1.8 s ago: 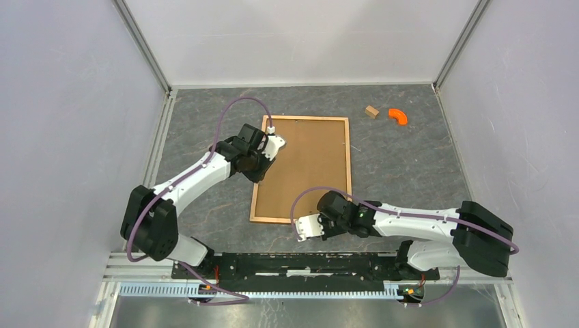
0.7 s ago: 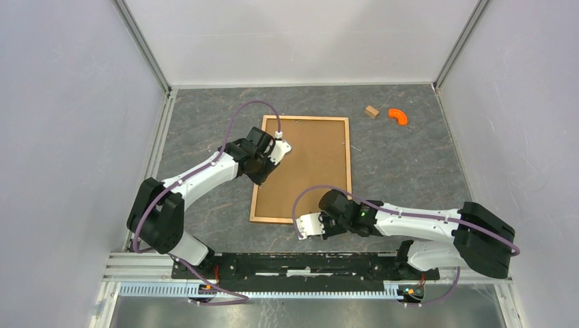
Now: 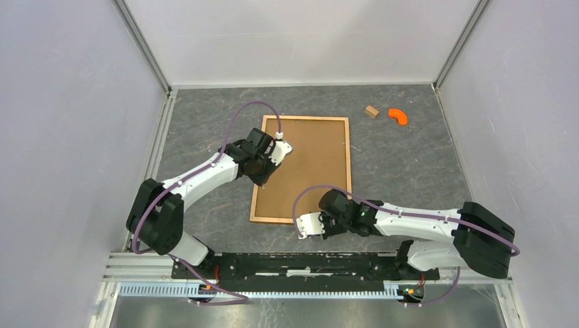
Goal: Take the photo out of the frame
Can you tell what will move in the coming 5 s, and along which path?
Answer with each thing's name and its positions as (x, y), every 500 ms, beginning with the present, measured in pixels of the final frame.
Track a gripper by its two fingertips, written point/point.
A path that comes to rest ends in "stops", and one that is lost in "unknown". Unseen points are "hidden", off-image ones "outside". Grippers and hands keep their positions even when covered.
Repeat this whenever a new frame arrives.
robot's left gripper: (264, 178)/(266, 181) (268, 177)/(270, 180) (266, 143)/(269, 145) (266, 140)/(269, 142) (262, 136)/(265, 138) (263, 132)/(266, 135) (262, 136)/(266, 138) (263, 141)/(266, 143) (264, 141)/(267, 144) stops

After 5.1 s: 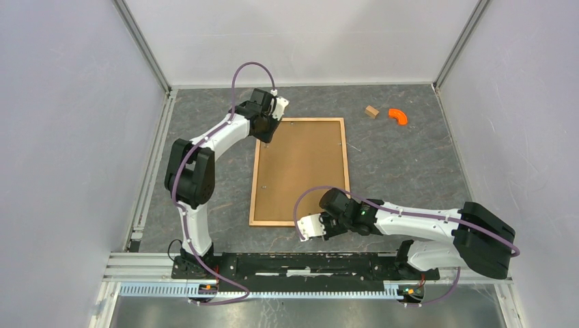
wooden picture frame: (301, 171) (301, 171) (301, 171) (301, 171) (301, 171) (303, 182) (307, 195) stops
robot's left gripper: (268, 138)/(271, 140) (270, 128)/(273, 129) (256, 126)/(260, 128) (251, 136)/(254, 137) (250, 136)/(254, 138) (250, 137)/(254, 138) (248, 149)/(252, 150) (247, 175)/(250, 178) (245, 180)/(247, 182) (246, 179)/(249, 182) (245, 184)/(247, 187)
robot's right gripper: (326, 227)/(325, 223) (330, 228)/(328, 215) (343, 186)/(355, 170) (348, 182)/(363, 173) (342, 180)/(355, 175) (344, 165)/(344, 165) (336, 160)/(336, 159) (323, 156)/(323, 154) (321, 152)/(321, 148) stops

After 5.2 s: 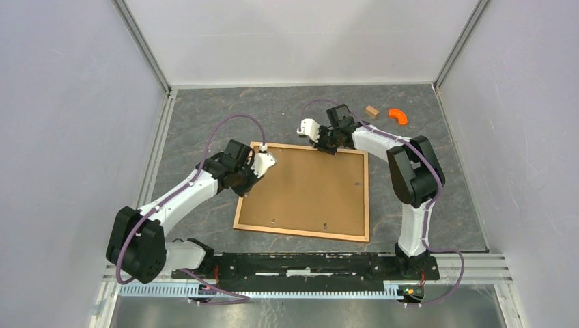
wooden picture frame: (305, 190) (307, 189) (309, 188) (311, 186) (317, 185) stops
orange-handled screwdriver: hidden hidden hidden hidden hidden hidden hidden (277, 150) (276, 149) (277, 162) (279, 166)
robot's left gripper: (247, 186)/(249, 190) (250, 186)/(252, 190) (256, 184)/(258, 187) (261, 183)/(263, 186) (268, 184)/(270, 187) (273, 187)/(275, 190) (275, 170)/(278, 172) (279, 146)/(282, 147) (279, 145)/(281, 146) (273, 159)/(279, 162) (276, 166)/(278, 167)
robot's right gripper: (320, 149)/(320, 149) (321, 148)/(321, 148) (322, 146)/(322, 146) (322, 145)/(322, 145) (323, 146)/(323, 146) (323, 146)/(323, 146) (317, 149)/(322, 131) (287, 168)/(286, 146) (282, 163)/(282, 163) (288, 171)/(288, 171) (289, 176)/(289, 176)

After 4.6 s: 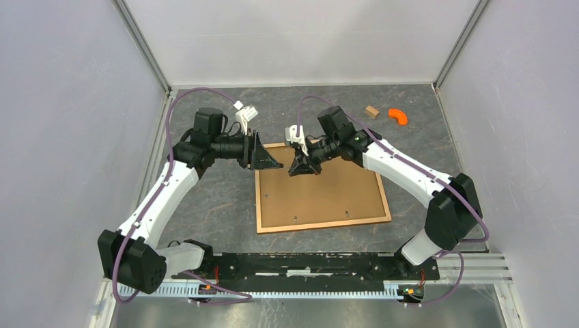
wooden picture frame: (319, 184) (319, 184) (319, 184) (319, 184) (318, 183) (308, 185) (302, 191) stops
orange-handled screwdriver: (279, 165) (279, 166) (271, 162) (266, 159) (265, 160) (258, 165) hidden hidden hidden hidden hidden
robot's left gripper: (273, 162)/(279, 165) (276, 166)/(278, 167) (266, 158)/(269, 158) (263, 158)/(266, 159) (262, 158)/(265, 159) (255, 164)/(259, 165) (243, 172)/(246, 175) (248, 188)/(251, 192) (250, 193)/(253, 197) (251, 194)/(253, 198) (252, 198)/(253, 203)
robot's right gripper: (289, 173)/(289, 173) (290, 176)/(290, 176) (328, 166)/(338, 148) (374, 176)/(388, 169) (376, 181)/(379, 179) (357, 154)/(358, 154) (330, 141)/(330, 140) (322, 138)/(323, 137) stops

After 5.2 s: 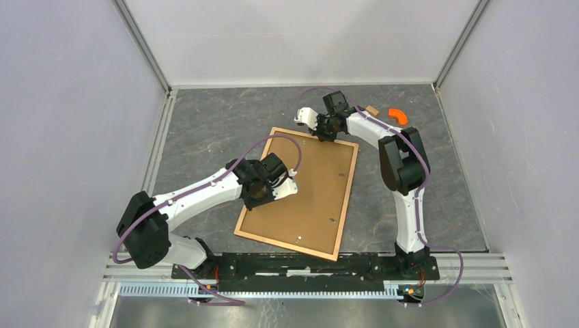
robot's left gripper: (252, 201)/(253, 205) (256, 201)/(257, 205) (264, 192)/(266, 196) (261, 158)/(264, 162) (269, 148)/(271, 151) (265, 148)/(268, 152) (264, 149)/(267, 152) (267, 147)/(269, 151) (271, 147)/(274, 150) (272, 147)/(274, 150) (272, 141)/(274, 144)

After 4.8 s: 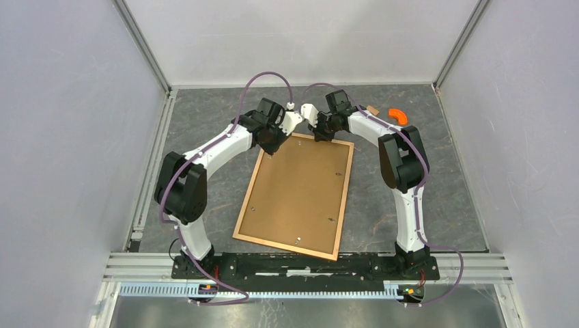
orange-handled screwdriver: hidden hidden (274, 158) (277, 164) (281, 162) (315, 142) (381, 132) (388, 120) stops
robot's left gripper: (273, 147)/(276, 150) (262, 135)/(265, 138) (272, 147)/(274, 149) (278, 158)/(280, 159) (276, 158)/(278, 160) (255, 144)/(271, 151) (244, 153)/(262, 163) (242, 157)/(260, 169) (256, 198)/(262, 221) (268, 229)/(265, 252) (280, 234)/(276, 252)
robot's right gripper: (316, 138)/(316, 137) (314, 138)/(318, 126) (293, 147)/(293, 130) (282, 173)/(281, 168) (280, 170)/(280, 170) (322, 154)/(322, 154) (387, 144)/(387, 144) (392, 131)/(393, 131) (386, 133)/(395, 131) (379, 131)/(393, 126) (374, 141)/(387, 135)

